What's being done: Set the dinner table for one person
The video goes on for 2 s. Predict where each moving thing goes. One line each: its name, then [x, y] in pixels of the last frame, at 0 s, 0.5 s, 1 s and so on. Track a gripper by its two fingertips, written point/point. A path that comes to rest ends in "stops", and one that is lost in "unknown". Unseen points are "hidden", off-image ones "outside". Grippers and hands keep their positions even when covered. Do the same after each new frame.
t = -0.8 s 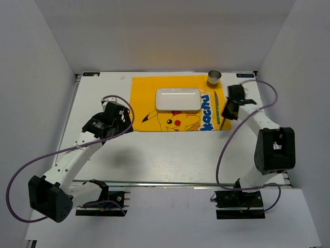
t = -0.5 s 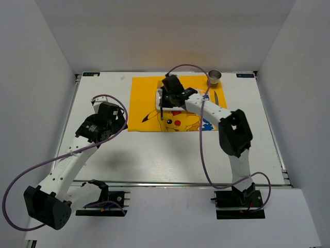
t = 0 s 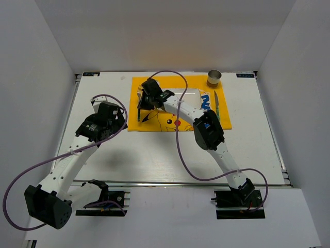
robot's left gripper: [104, 130]/[121, 124] [106, 130]/[123, 123] [107, 129]/[124, 123] [102, 129]/[119, 122] [90, 123]/[109, 114]
robot's right gripper: [139, 107]/[140, 107] [141, 110]/[141, 110] [134, 107]/[146, 110] [156, 88]/[173, 89] [217, 122]/[237, 122]

